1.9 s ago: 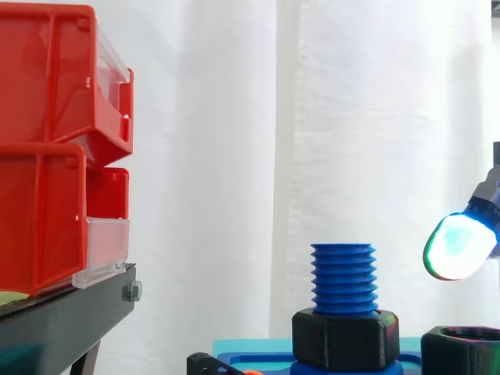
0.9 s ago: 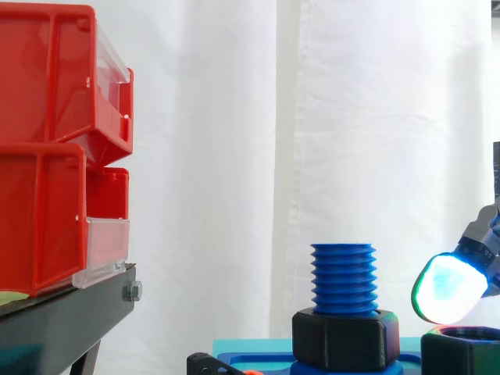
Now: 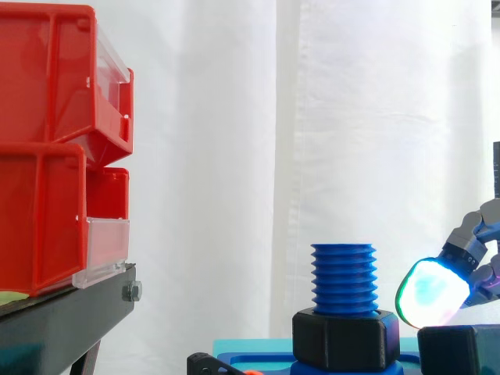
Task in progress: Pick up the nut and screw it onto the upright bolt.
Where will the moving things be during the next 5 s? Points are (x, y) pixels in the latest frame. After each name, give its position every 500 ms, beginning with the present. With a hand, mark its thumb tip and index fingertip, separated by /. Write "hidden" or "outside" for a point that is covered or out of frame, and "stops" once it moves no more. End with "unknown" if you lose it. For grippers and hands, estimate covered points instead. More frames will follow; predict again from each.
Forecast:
black hex nut: (472, 352) (473, 352) (473, 353) (470, 354) (474, 353) (491, 353) stops
five-fingered robot hand: (498, 336)/(409, 321) (498, 336)/(407, 321) (498, 336)/(405, 321) (498, 336)/(403, 323) (498, 332)/(407, 320) (498, 311)/(425, 305) (498, 305)/(416, 301) (498, 303)/(413, 298) (498, 308)/(417, 304) (498, 319)/(425, 316) (498, 323)/(427, 320)

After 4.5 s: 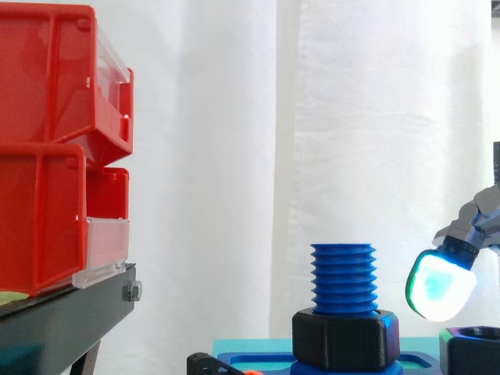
black hex nut: (491, 353) (491, 353) (491, 353) (491, 353) (491, 353) (491, 353) (491, 353) (494, 354) (498, 341) (487, 268) (460, 180)
five-fingered robot hand: (498, 319)/(425, 316) (498, 323)/(427, 320) (498, 319)/(422, 315) (498, 316)/(419, 313) (498, 322)/(419, 319) (498, 333)/(417, 334) (498, 344)/(417, 349) (498, 351)/(423, 359) (498, 331)/(435, 346) (491, 256)/(421, 282) (467, 165)/(390, 205)

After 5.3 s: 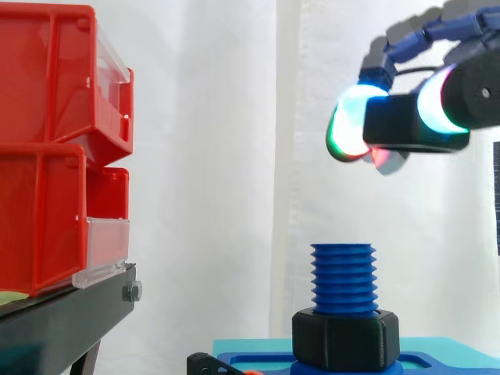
black hex nut: (416, 123) (390, 123) (366, 151) (357, 163) (346, 186) (341, 195) (334, 218) (335, 218) (337, 220) (341, 232) (343, 235)
five-fingered robot hand: (422, 103)/(347, 155) (393, 106)/(327, 150) (367, 139)/(309, 173) (358, 154)/(298, 183) (347, 175)/(285, 201) (340, 186)/(280, 210) (329, 210)/(272, 236) (329, 212)/(272, 237) (330, 215)/(273, 239) (337, 229)/(276, 245) (338, 234)/(277, 248)

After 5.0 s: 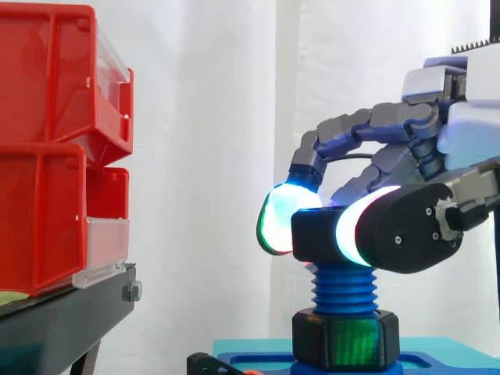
five-fingered robot hand: (338, 234)/(277, 248) (341, 237)/(280, 259) (341, 236)/(280, 259) (343, 216)/(269, 253) (342, 183)/(249, 241) (344, 154)/(245, 238) (347, 125)/(244, 237) (346, 141)/(262, 256) (345, 158)/(280, 275) (344, 174)/(298, 295) (349, 132)/(306, 287)

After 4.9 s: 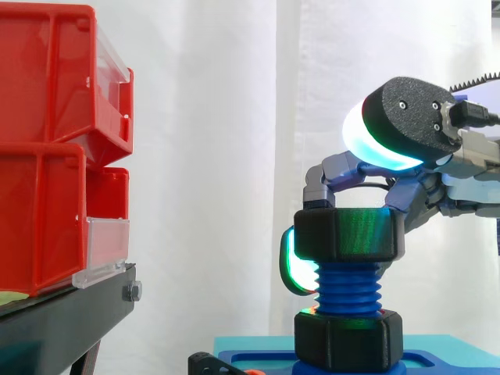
black hex nut: (349, 235) (349, 239) (345, 242) (341, 242) (341, 242) (341, 242) (341, 242) (347, 243) (348, 243) (345, 245) (345, 245)
five-fingered robot hand: (348, 137)/(303, 290) (355, 104)/(326, 267) (362, 61)/(344, 229) (357, 20)/(307, 176) (343, 9)/(229, 146) (338, 54)/(223, 203) (335, 84)/(236, 245) (331, 102)/(258, 258) (327, 126)/(276, 264) (328, 146)/(307, 287) (332, 138)/(321, 284)

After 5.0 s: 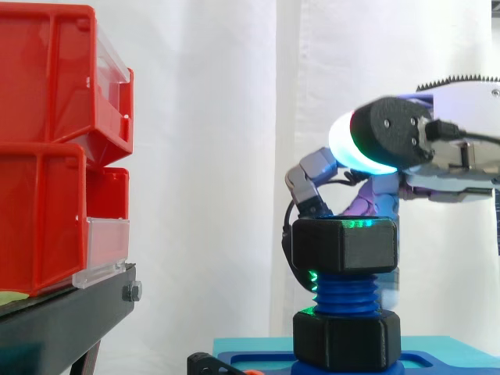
five-fingered robot hand: (333, 141)/(325, 286) (326, 103)/(269, 250) (320, 66)/(213, 215) (320, 53)/(182, 201) (332, 79)/(188, 220) (343, 104)/(195, 239) (349, 122)/(208, 260) (346, 136)/(249, 281) (346, 142)/(266, 286) (345, 146)/(280, 286) (369, 187)/(314, 302)

